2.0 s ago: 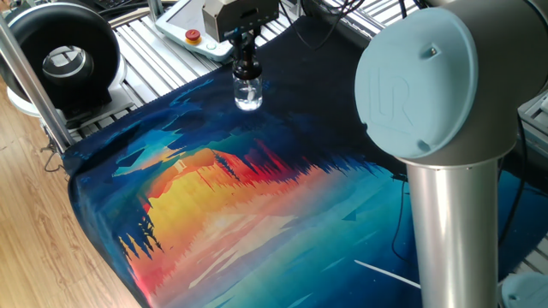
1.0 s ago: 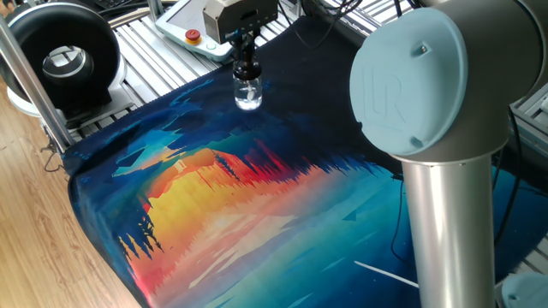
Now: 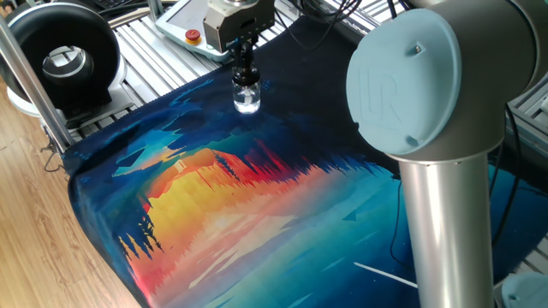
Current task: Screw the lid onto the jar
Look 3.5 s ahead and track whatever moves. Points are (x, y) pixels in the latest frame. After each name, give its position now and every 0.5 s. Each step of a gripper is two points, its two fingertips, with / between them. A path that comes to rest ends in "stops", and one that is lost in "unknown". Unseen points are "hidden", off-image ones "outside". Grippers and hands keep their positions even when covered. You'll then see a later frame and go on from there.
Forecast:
robot gripper: (239, 66)/(248, 63) (239, 67)/(248, 63) (235, 67)/(254, 58) (232, 62)/(253, 51) (230, 36)/(247, 23) (228, 21)/(237, 15) (225, 20)/(231, 16) (223, 20)/(228, 16)

